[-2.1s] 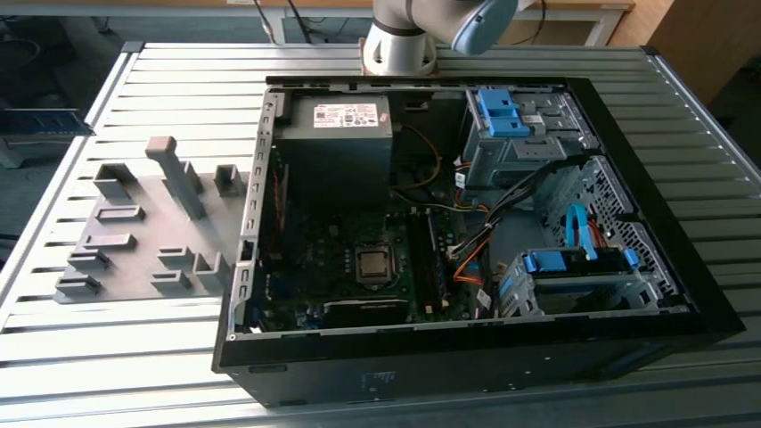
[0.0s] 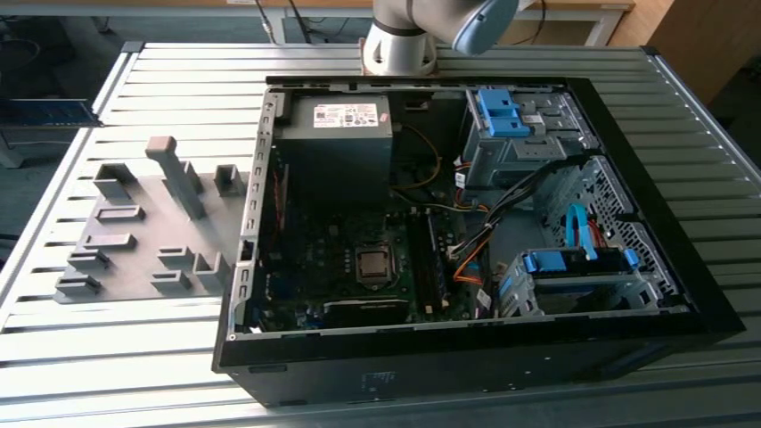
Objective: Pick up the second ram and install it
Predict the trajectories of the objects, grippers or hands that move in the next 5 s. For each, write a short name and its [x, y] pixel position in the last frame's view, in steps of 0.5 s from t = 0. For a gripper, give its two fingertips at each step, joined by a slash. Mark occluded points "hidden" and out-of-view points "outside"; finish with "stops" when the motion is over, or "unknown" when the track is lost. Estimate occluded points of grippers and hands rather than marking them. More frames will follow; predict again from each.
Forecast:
blue RAM stick: [5, 113] [9, 113] [14, 113] [18, 113] [22, 113] [26, 113] [30, 113] [34, 113] [38, 113] [42, 113] [47, 113]
gripper: [17, 128]/[14, 132] [20, 128]/[18, 131] [24, 128]/[22, 131] [28, 128]/[26, 131] [33, 128]/[30, 131] [37, 127]/[35, 131] [42, 127]/[40, 131] [45, 127]/[43, 131] [48, 127]/[45, 131] [51, 127]/[49, 131] [55, 127]/[53, 131]

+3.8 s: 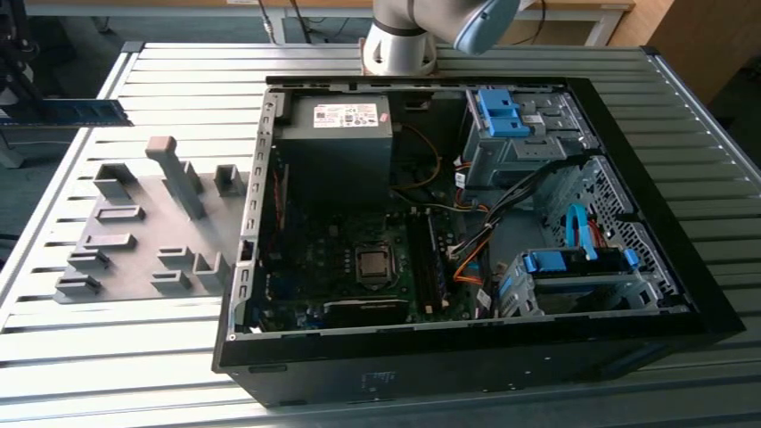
blue RAM stick: [36, 113] [40, 113] [45, 113] [49, 113] [54, 113] [58, 113] [62, 113] [66, 113] [69, 113] [75, 113] [81, 113]
gripper: [46, 127]/[44, 131] [50, 127]/[48, 131] [54, 127]/[52, 131] [58, 127]/[56, 131] [64, 127]/[62, 130] [68, 127]/[66, 130] [71, 127]/[69, 130] [75, 127]/[73, 130] [79, 126]/[77, 130] [84, 126]/[82, 130] [90, 126]/[88, 130]

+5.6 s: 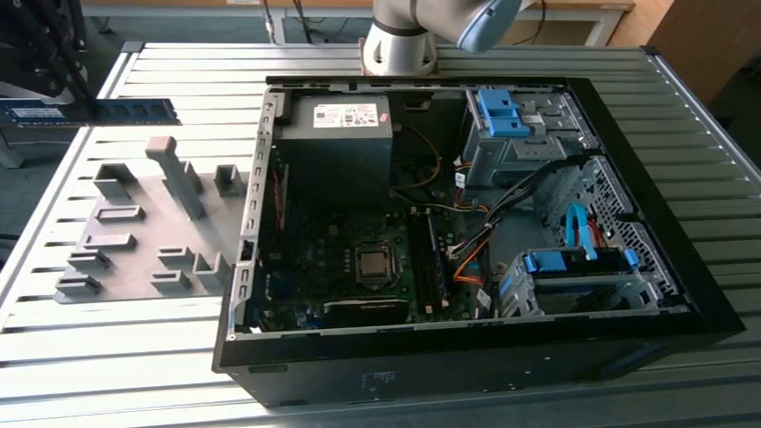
blue RAM stick: [88, 112] [94, 112] [100, 112] [107, 112] [113, 112] [119, 112] [125, 112] [131, 112] [136, 111] [141, 111] [146, 111]
gripper: [97, 126]/[95, 129] [102, 126]/[101, 129] [108, 126]/[106, 129] [114, 126]/[112, 129] [120, 125]/[118, 129] [126, 125]/[124, 129] [131, 125]/[130, 129] [137, 125]/[135, 128] [142, 125]/[140, 128] [146, 125]/[145, 128] [151, 125]/[150, 128]

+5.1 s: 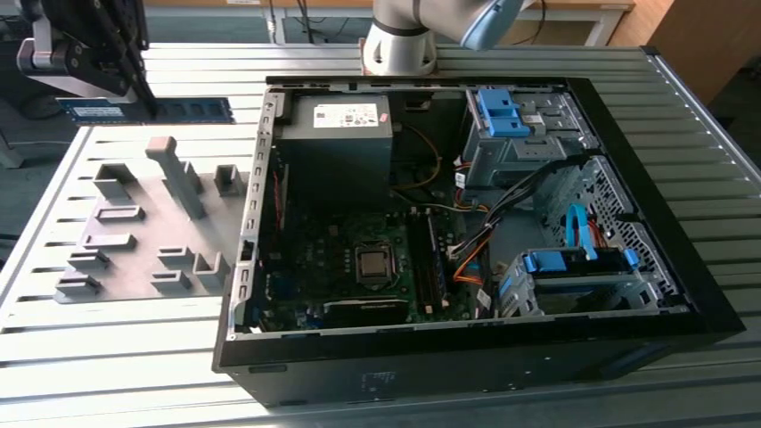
blue RAM stick: [147, 111] [153, 111] [158, 111] [163, 111] [169, 111] [175, 111] [181, 111] [187, 111] [193, 111] [199, 111] [203, 110]
gripper: [152, 125]/[150, 128] [156, 124]/[155, 128] [161, 124]/[160, 128] [166, 124]/[165, 128] [172, 124]/[171, 127] [178, 124]/[177, 127] [184, 124]/[183, 127] [189, 124]/[188, 127] [195, 123]/[194, 127] [200, 123]/[199, 127] [204, 123]/[204, 126]

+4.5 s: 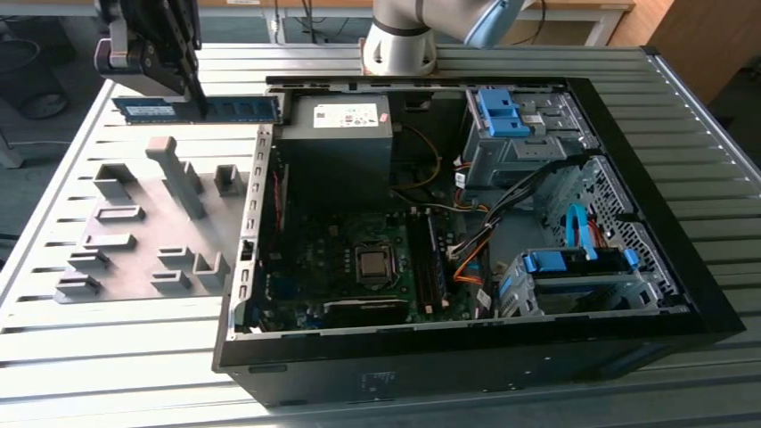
blue RAM stick: [199, 111] [203, 110] [208, 110] [214, 109] [220, 109] [226, 109] [232, 109] [239, 109] [246, 109] [253, 109] [260, 109]
gripper: [200, 123]/[199, 127] [204, 123]/[204, 126] [210, 123]/[209, 126] [216, 123]/[215, 126] [222, 123]/[221, 126] [227, 122]/[226, 126] [232, 122]/[231, 126] [237, 122]/[236, 126] [243, 122]/[242, 125] [251, 122]/[250, 125] [258, 122]/[258, 125]

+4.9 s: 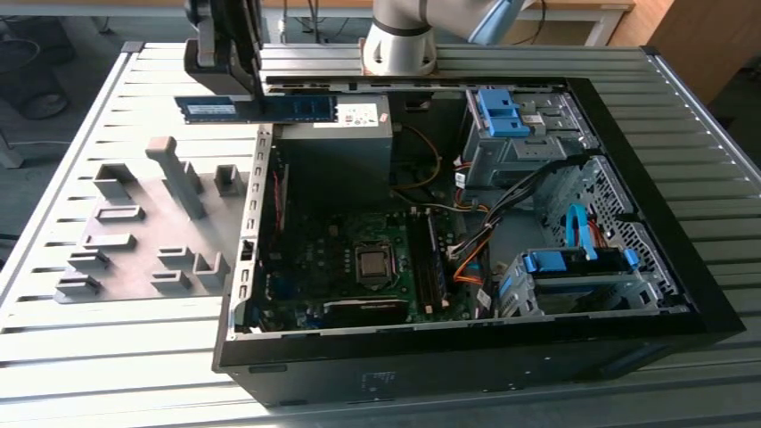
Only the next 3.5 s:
blue RAM stick: [258, 109] [267, 109] [281, 108] [303, 108] [325, 108] [346, 107] [367, 107] [394, 108]
gripper: [257, 122]/[256, 125] [265, 121]/[264, 125] [279, 121]/[278, 124] [301, 120]/[301, 124] [325, 120]/[324, 123] [346, 119]/[346, 123] [367, 119]/[367, 122] [392, 119]/[392, 122]

